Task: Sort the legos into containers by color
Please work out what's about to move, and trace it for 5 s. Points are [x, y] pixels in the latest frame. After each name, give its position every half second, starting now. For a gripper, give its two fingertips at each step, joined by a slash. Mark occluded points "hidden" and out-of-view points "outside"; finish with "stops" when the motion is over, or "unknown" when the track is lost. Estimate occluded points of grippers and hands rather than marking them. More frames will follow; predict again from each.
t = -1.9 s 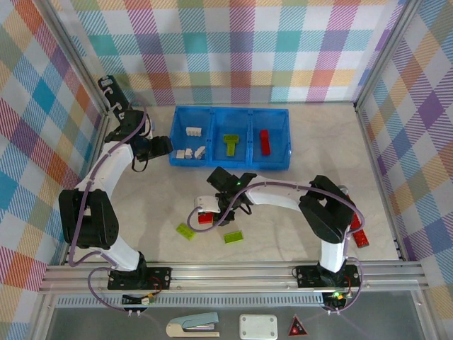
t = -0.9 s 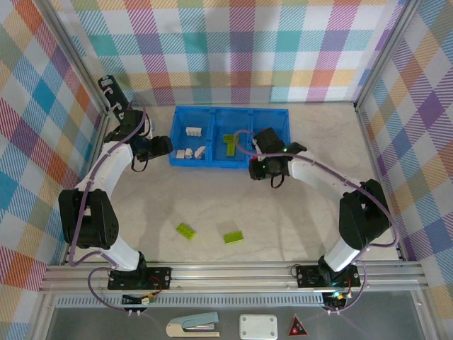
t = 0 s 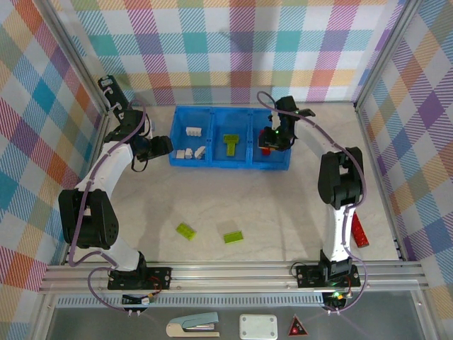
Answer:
small red lego brick: [265, 144] [263, 149] [261, 151] stops
lime green lego brick: [233, 237] [233, 237] [233, 237] [233, 237] [233, 237] [233, 237] [233, 237] [233, 237] [234, 237] [230, 225] [228, 191]
robot's right gripper: [261, 147]/[267, 148] [256, 147]/[263, 149] [256, 146]/[265, 149] [257, 155]/[267, 158] [247, 188]/[259, 188] [233, 217]/[248, 216] [224, 233]/[245, 231] [225, 238]/[244, 236] [226, 238]/[243, 236] [221, 224]/[237, 222] [220, 192]/[236, 192]

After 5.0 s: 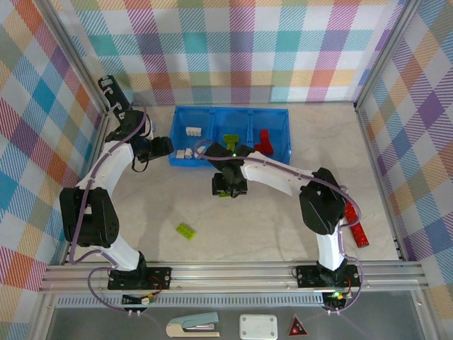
lime green lego brick: [228, 191] [226, 164] [225, 156] stops
robot's left gripper: [154, 155]/[169, 149] [154, 155]/[169, 149] [154, 155]/[169, 149] [154, 155]/[169, 150] [154, 155]/[169, 150] [154, 157]/[170, 152] [154, 163]/[171, 159] [150, 169]/[167, 166] [147, 163]/[165, 160] stops
robot's right gripper: [220, 192]/[236, 191] [219, 164]/[234, 164] [220, 151]/[234, 154] [215, 149]/[231, 154] [218, 154]/[234, 157] [222, 161]/[237, 162] [212, 195]/[227, 189] [188, 236]/[202, 222] [189, 244]/[199, 229] [187, 238]/[193, 229] [187, 237]/[192, 231]

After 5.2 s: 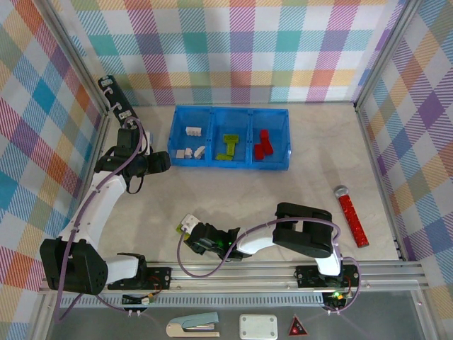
lime green lego brick: [185, 232] [190, 218] [208, 192] hidden hidden hidden [220, 145] stops
robot's left gripper: [148, 164]/[165, 161] [148, 164]/[165, 161] [148, 164]/[166, 161] [148, 165]/[165, 162] [148, 165]/[165, 162] [149, 165]/[166, 163] [150, 166]/[167, 163] [150, 166]/[167, 163] [148, 166]/[168, 163] [144, 166]/[169, 162] [144, 177]/[168, 169]
robot's right gripper: [187, 237]/[192, 231] [192, 224]/[198, 218] [211, 199]/[217, 194] [224, 164]/[232, 162] [231, 147]/[239, 146] [221, 149]/[228, 149] [219, 146]/[226, 147] [218, 147]/[228, 148] [226, 136]/[243, 135] [274, 144]/[300, 143] [310, 166]/[337, 168]

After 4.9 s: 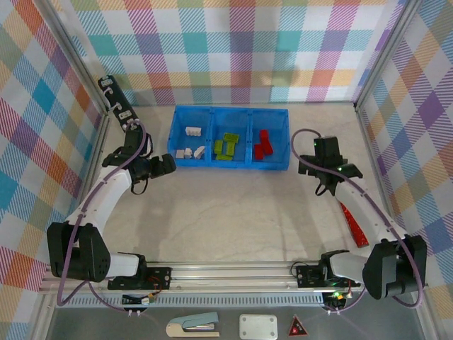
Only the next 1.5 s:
robot's left gripper: [145, 174]/[169, 166] [138, 180]/[162, 173] [141, 171]/[165, 167] [146, 168]/[169, 167]
robot's right gripper: [307, 162]/[334, 164] [311, 175]/[337, 178] [304, 163]/[328, 165] [299, 163]/[323, 164]

